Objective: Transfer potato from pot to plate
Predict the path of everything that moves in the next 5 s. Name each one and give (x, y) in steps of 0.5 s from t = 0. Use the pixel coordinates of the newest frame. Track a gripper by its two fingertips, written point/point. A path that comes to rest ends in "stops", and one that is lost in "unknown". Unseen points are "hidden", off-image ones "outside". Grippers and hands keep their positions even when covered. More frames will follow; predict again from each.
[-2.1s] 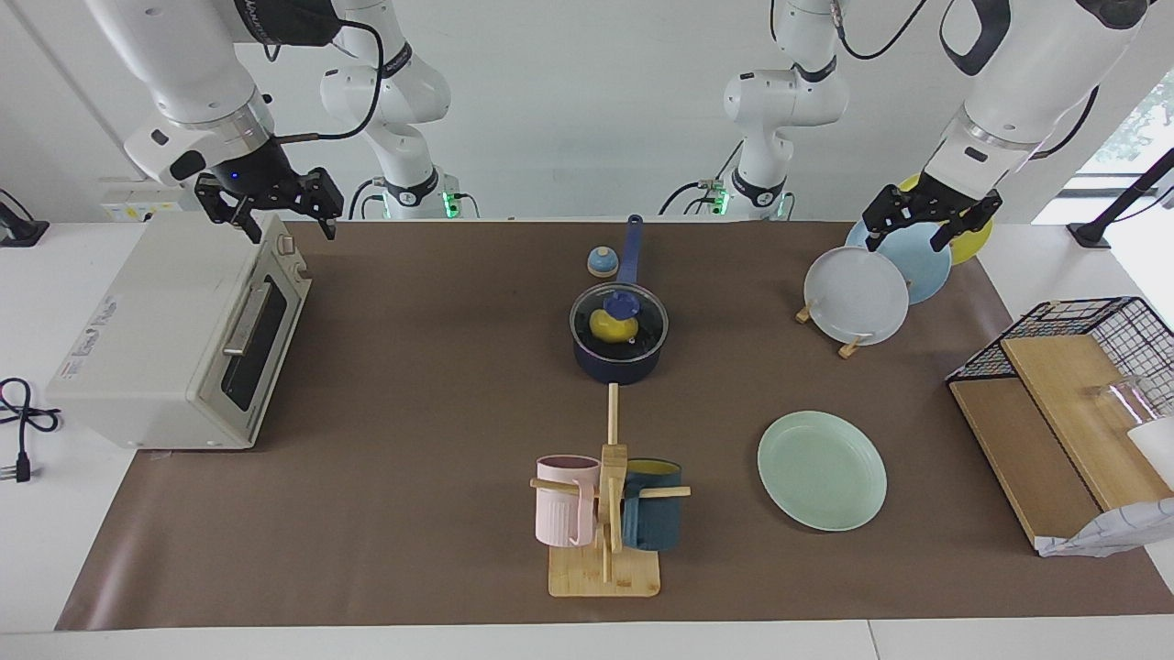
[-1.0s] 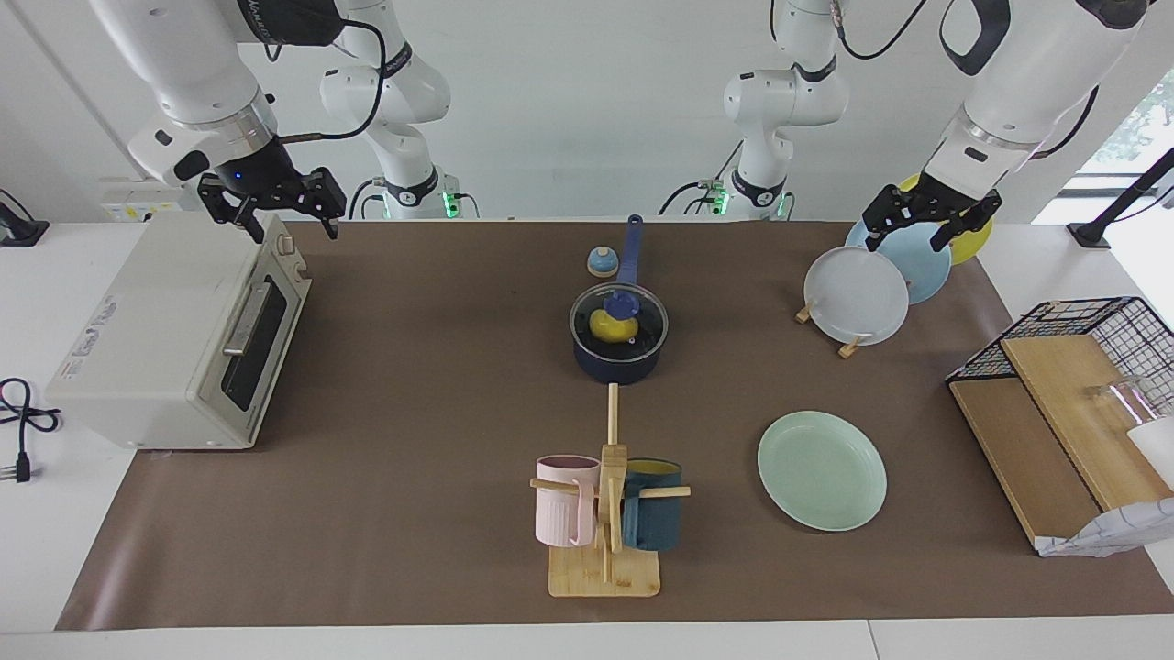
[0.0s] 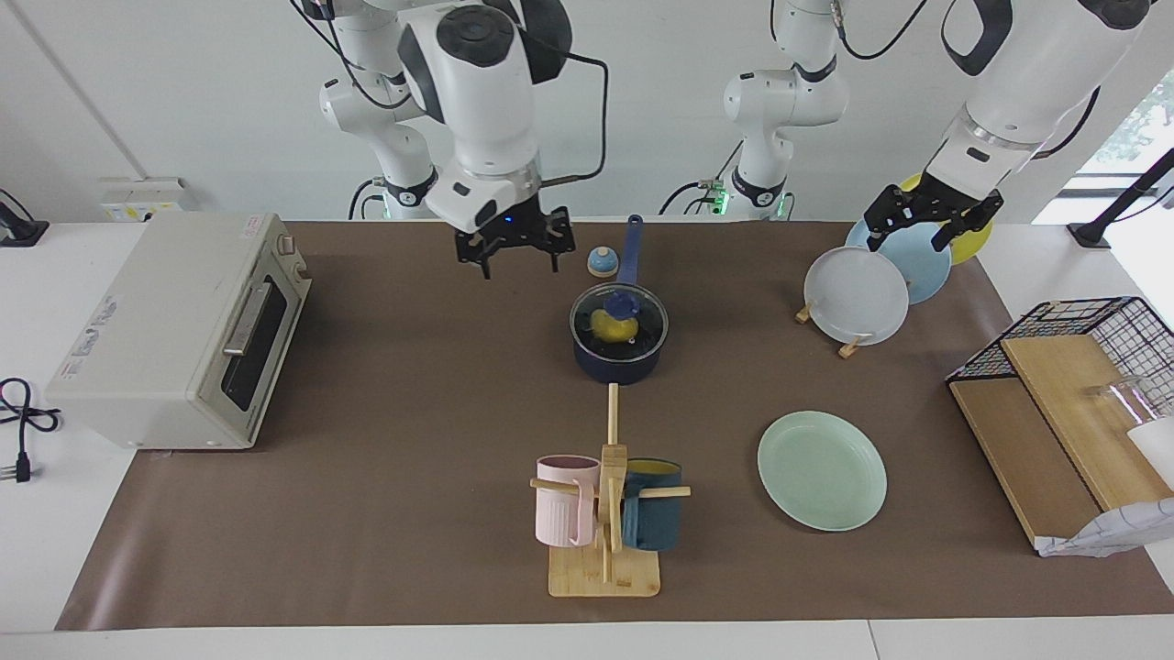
glass lid with blue knob: (618, 321) (618, 321) (618, 321) (618, 321) (618, 321) (620, 321) (613, 323) (547, 342) (457, 372) (397, 398) (379, 401)
robot's left gripper: (876, 247)/(936, 246) (877, 247)/(937, 246) (877, 247)/(937, 246) (877, 247)/(937, 246) (877, 247)/(937, 246) (876, 247)/(935, 246) (873, 247)/(933, 246) (850, 255)/(909, 249) (732, 267)/(786, 257) (659, 316)/(706, 303) (619, 351)/(662, 333)
robot's right gripper: (489, 274)/(551, 268) (580, 291)/(637, 285) (605, 314)/(657, 310) (602, 321)/(652, 317) (602, 320)/(645, 316) (605, 320)/(639, 317) (596, 320)/(632, 316) (535, 335)/(573, 328) (436, 371)/(475, 358) (375, 403)/(412, 386) (359, 406)/(394, 390)

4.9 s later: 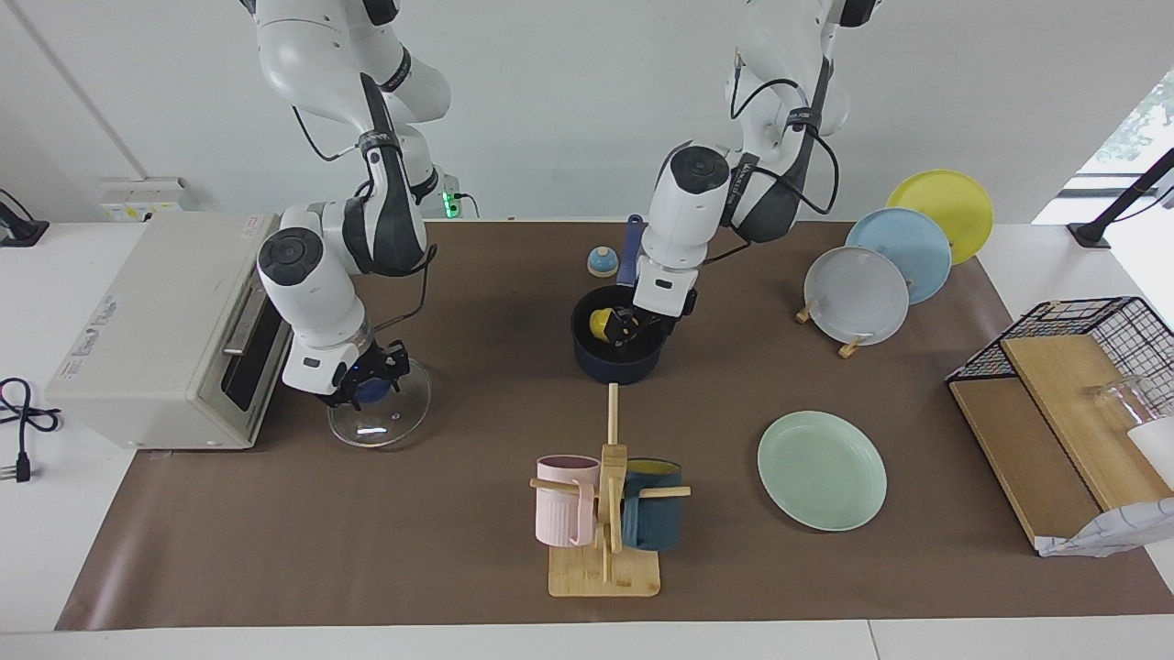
yellow potato: (614, 325) (614, 325) (614, 325) (614, 325) (614, 325) (610, 327) (608, 328) (614, 324) (639, 316) (725, 333) (800, 364)
robot's left gripper: (622, 350)/(665, 333) (611, 347)/(651, 327) (606, 343)/(645, 324) (602, 342)/(638, 320) (594, 339)/(628, 317) (593, 337)/(624, 318) (595, 336)/(621, 320) (601, 332)/(627, 315) (621, 318)/(649, 301) (711, 329)/(740, 313) (804, 364)/(832, 349)
robot's right gripper: (358, 406)/(393, 390) (365, 406)/(399, 390) (362, 410)/(404, 390) (350, 401)/(403, 377) (354, 361)/(412, 341) (372, 306)/(434, 296) (350, 266)/(414, 259) (342, 264)/(406, 258) (318, 247)/(384, 243) (311, 240)/(376, 238) (304, 238)/(370, 237)

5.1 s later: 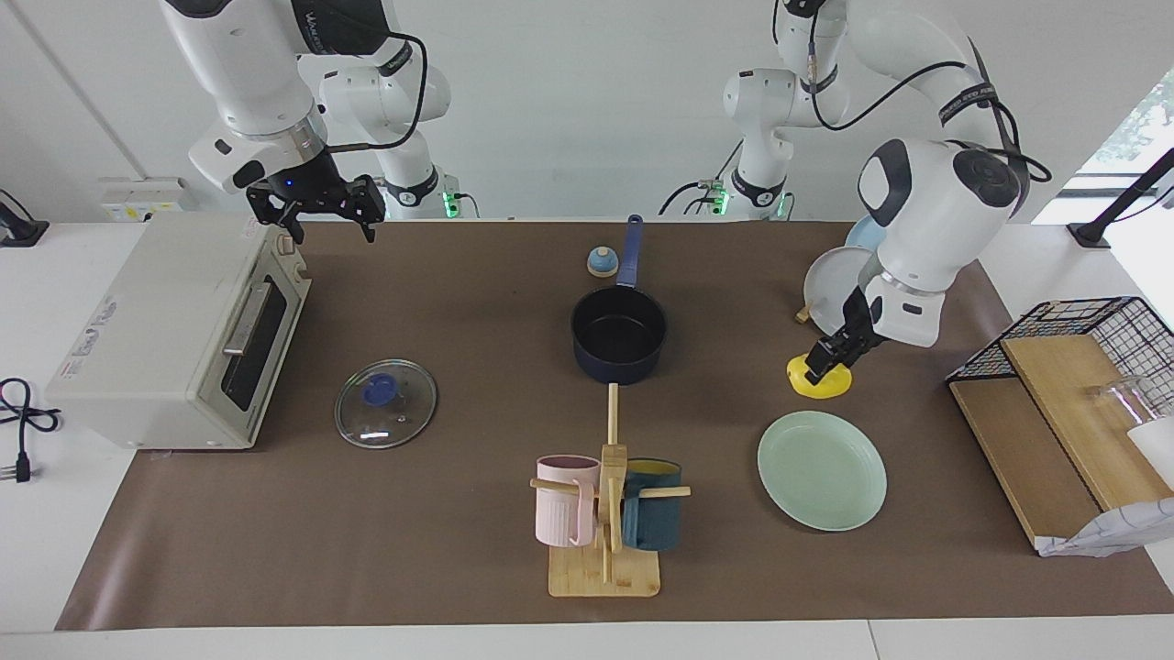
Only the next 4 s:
yellow potato: (818, 376) (839, 425) (824, 442) stops
robot's left gripper: (815, 381)/(844, 366) (834, 431)/(866, 417) (812, 442)/(850, 435) (810, 447)/(851, 441) (824, 436)/(876, 427) (875, 378)/(929, 365) (880, 305)/(936, 293) (856, 286)/(910, 281) (873, 268)/(928, 263)
robot's right gripper: (303, 238)/(368, 237) (291, 239)/(356, 239) (287, 239)/(352, 239) (284, 238)/(349, 239) stops

